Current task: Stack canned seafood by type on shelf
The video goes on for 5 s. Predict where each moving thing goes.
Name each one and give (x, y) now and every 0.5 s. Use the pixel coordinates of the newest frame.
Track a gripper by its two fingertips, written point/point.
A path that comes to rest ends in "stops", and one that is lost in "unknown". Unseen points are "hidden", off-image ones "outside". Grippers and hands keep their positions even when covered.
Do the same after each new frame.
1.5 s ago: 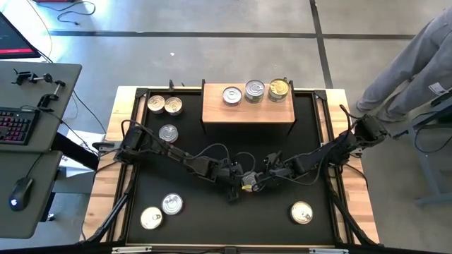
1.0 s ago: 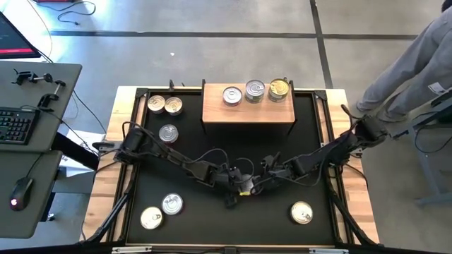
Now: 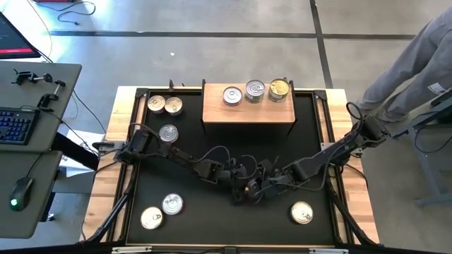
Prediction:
red can with silver lid: (249, 189) (255, 189) (260, 189) (261, 190) (261, 193) (258, 195) (258, 191) (261, 184) hidden hidden hidden
left gripper: (249, 192)/(251, 178) (247, 193)/(250, 178) (244, 193)/(248, 179) (245, 194)/(249, 180) (247, 196)/(252, 183) (250, 198)/(255, 184) (252, 196)/(257, 182) (256, 191)/(261, 177) (249, 189)/(254, 174) (234, 188)/(239, 173) (223, 191)/(229, 176)
right gripper: (249, 197)/(244, 183) (256, 197)/(251, 182) (263, 197)/(259, 182) (265, 198)/(261, 183) (263, 200)/(259, 185) (261, 201)/(257, 187) (258, 199)/(253, 184) (260, 193)/(255, 178) (270, 186)/(265, 171) (284, 179)/(280, 163) (295, 173)/(292, 158)

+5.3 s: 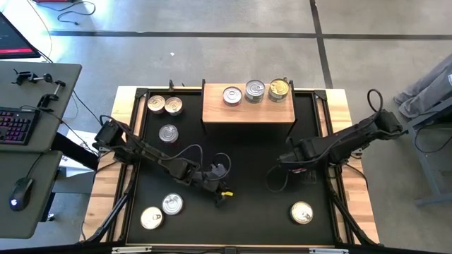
red can with silver lid: (299, 167) hidden (260, 158) hidden hidden hidden hidden hidden hidden hidden hidden
left gripper: (221, 195)/(227, 181) (225, 195)/(232, 181) (203, 151)/(206, 145) (182, 134)/(184, 129) (168, 125)/(170, 121) (167, 124)/(168, 120) (169, 126)/(170, 121) (172, 127)/(172, 123) (172, 127)/(173, 123) (172, 127)/(173, 122) (175, 129)/(176, 125)
right gripper: (299, 171)/(296, 156) (298, 170)/(295, 155) (258, 166)/(259, 150) (231, 121)/(234, 106) (229, 108)/(232, 92) (230, 106)/(233, 90) (231, 105)/(235, 88) (232, 104)/(236, 87) (233, 104)/(236, 86) (233, 103)/(237, 84) (230, 111)/(233, 91)

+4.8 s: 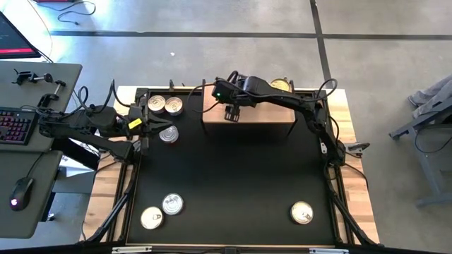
red can with silver lid: (172, 204) (172, 204) (172, 204) (172, 204) (172, 204) (172, 204) (172, 204) hidden hidden (231, 180) (230, 179)
left gripper: (172, 126)/(173, 122) (179, 133)/(180, 129) (186, 139)/(188, 135) (191, 149)/(193, 145) (187, 174)/(192, 167) (183, 198)/(192, 190) (158, 217)/(172, 210) (168, 213)/(180, 201) (196, 201)/(205, 188) (229, 188)/(234, 173) (208, 193)/(215, 180)
right gripper: (232, 102)/(237, 82) (226, 123)/(228, 104) (219, 144)/(220, 125) (220, 165)/(219, 147) (252, 187)/(248, 171) (285, 209)/(276, 195) (277, 201)/(268, 187) (272, 200)/(264, 185) (271, 197)/(264, 181) (270, 193)/(264, 177) (253, 180)/(246, 166)

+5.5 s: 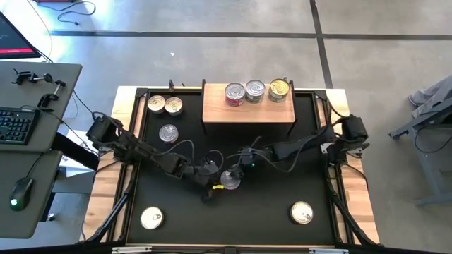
red can with silver lid: (230, 179) (229, 181) (227, 182) (218, 175) (216, 173) (215, 171) hidden hidden hidden (233, 125) (232, 108)
left gripper: (217, 188)/(223, 174) (219, 188)/(225, 175) (221, 189)/(227, 175) (213, 183)/(220, 169) (208, 185)/(214, 170) (198, 186)/(205, 172) (191, 190)/(198, 177) (190, 188)/(197, 176) (190, 170)/(194, 163) (191, 159)/(192, 155) (192, 160)/(193, 155)
right gripper: (233, 181)/(227, 170) (231, 182)/(225, 171) (229, 183)/(222, 172) (221, 182)/(216, 168) (219, 180)/(214, 167) (213, 179)/(210, 164) (211, 182)/(207, 167) (211, 182)/(207, 167) (226, 154)/(225, 146) (235, 126)/(236, 126) (235, 110)/(237, 113)

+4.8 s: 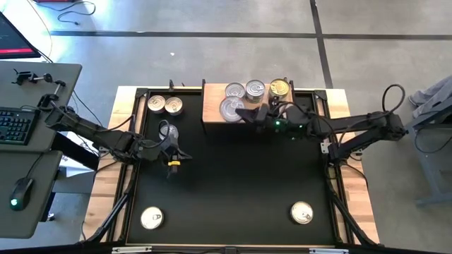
red can with silver lid: (232, 109) (233, 107) (233, 107) (234, 106) (238, 94) (238, 86) stops
left gripper: (191, 159)/(193, 155) (192, 160)/(193, 156) (192, 160)/(194, 156) (193, 160)/(194, 156) (198, 144)/(199, 140) (202, 134)/(202, 130) (202, 136)/(203, 132) (202, 136)/(203, 132) (202, 133)/(203, 129) stops
right gripper: (235, 111)/(237, 114) (236, 108)/(237, 112) (235, 107)/(237, 111) (236, 106)/(238, 111) (239, 94)/(240, 98) (239, 86)/(240, 91) (238, 87)/(239, 92) (237, 89)/(239, 93) (236, 90)/(238, 93) (235, 88)/(237, 93) (233, 86)/(236, 92)

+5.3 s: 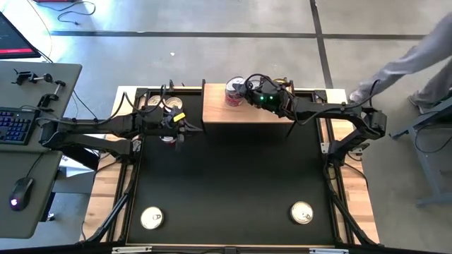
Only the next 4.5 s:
left gripper: (202, 132)/(203, 128) (202, 132)/(203, 128) (205, 126)/(206, 122) (221, 113)/(221, 108) (234, 104)/(234, 99) (237, 102)/(237, 97) (236, 102)/(235, 97) (231, 108)/(231, 104) (211, 116)/(211, 113) (205, 126)/(206, 122)
right gripper: (232, 85)/(235, 92) (231, 90)/(235, 94) (231, 90)/(235, 94) (230, 90)/(234, 94) (230, 91)/(234, 94) (230, 92)/(234, 95) (229, 93)/(234, 97) (234, 93)/(238, 97) (232, 109)/(235, 113) (233, 127)/(236, 130)

